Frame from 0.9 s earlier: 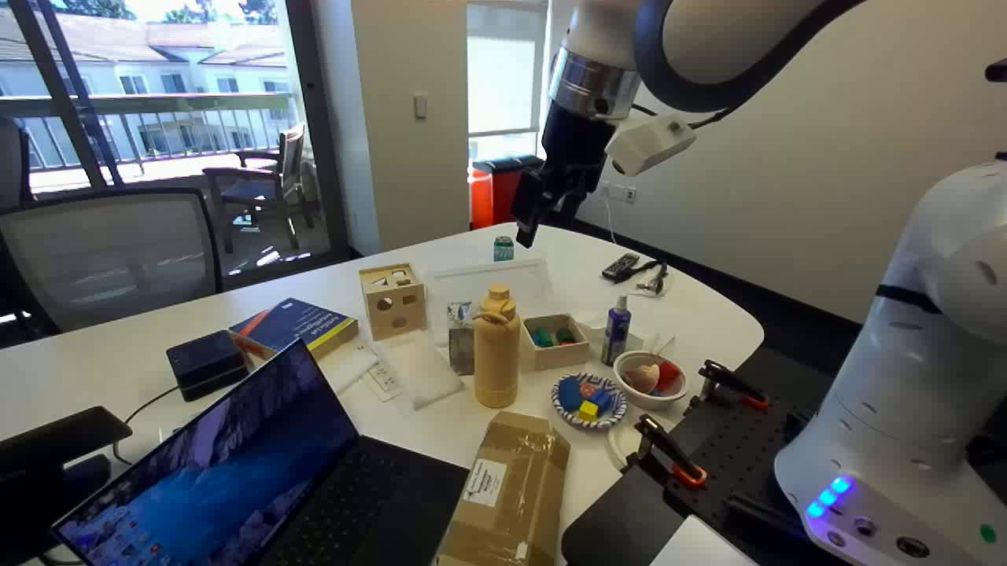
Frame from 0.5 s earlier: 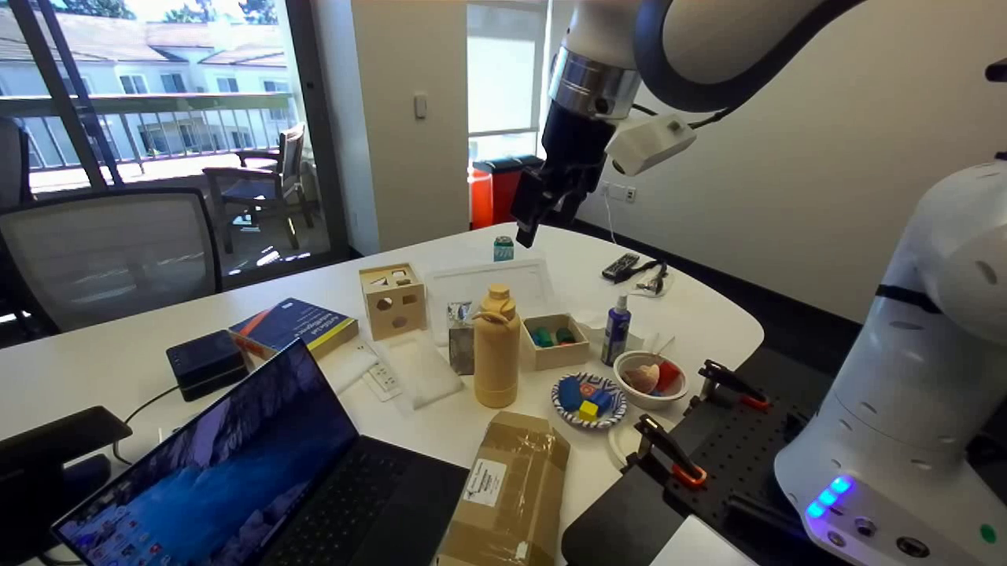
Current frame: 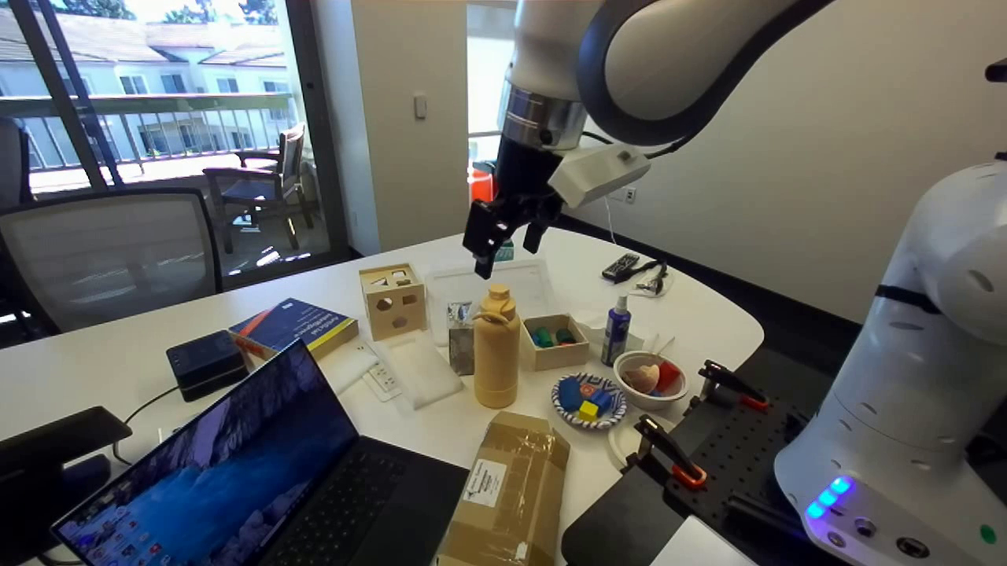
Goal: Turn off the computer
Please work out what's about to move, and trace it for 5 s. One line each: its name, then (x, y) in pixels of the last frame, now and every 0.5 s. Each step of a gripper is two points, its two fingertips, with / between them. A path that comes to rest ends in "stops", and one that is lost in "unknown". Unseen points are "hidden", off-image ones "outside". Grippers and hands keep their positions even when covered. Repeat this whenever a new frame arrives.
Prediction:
gripper: (525, 249)/(482, 272) (450, 307)/(420, 330) (398, 376)/(392, 381) (377, 425)/(376, 425) (368, 434)/(367, 434) (361, 440)/(361, 440) (357, 447)/(357, 448) stops

